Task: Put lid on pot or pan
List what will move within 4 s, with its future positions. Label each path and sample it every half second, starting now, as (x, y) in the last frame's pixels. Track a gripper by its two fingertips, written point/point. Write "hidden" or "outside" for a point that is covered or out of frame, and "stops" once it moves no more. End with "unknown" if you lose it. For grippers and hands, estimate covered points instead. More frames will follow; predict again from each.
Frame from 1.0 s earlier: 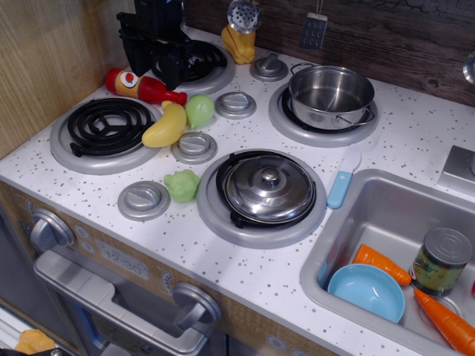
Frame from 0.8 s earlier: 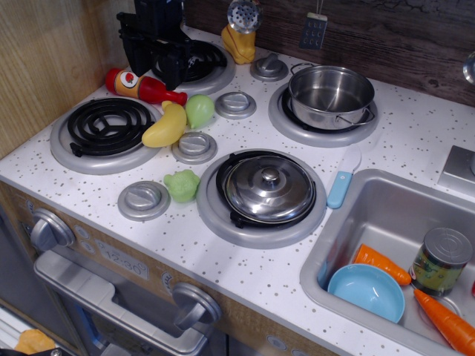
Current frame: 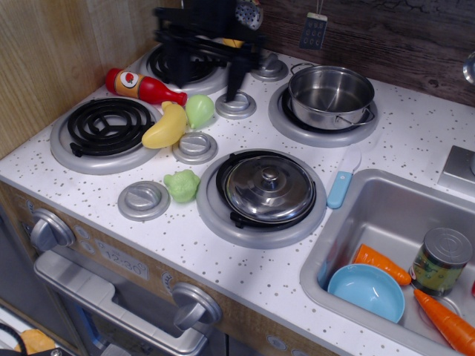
steel pot lid: (269, 188) (269, 188) (269, 188) (266, 188) (263, 189) (268, 158) (287, 89) (304, 86) (320, 82)
black robot gripper: (179, 86)/(229, 102) (231, 130)/(280, 148) (246, 157)/(292, 177) (249, 171)/(285, 187) (252, 181)/(272, 189) (257, 147)/(277, 155) (278, 80)/(298, 87) (292, 78)/(312, 84) (307, 76)/(326, 82)

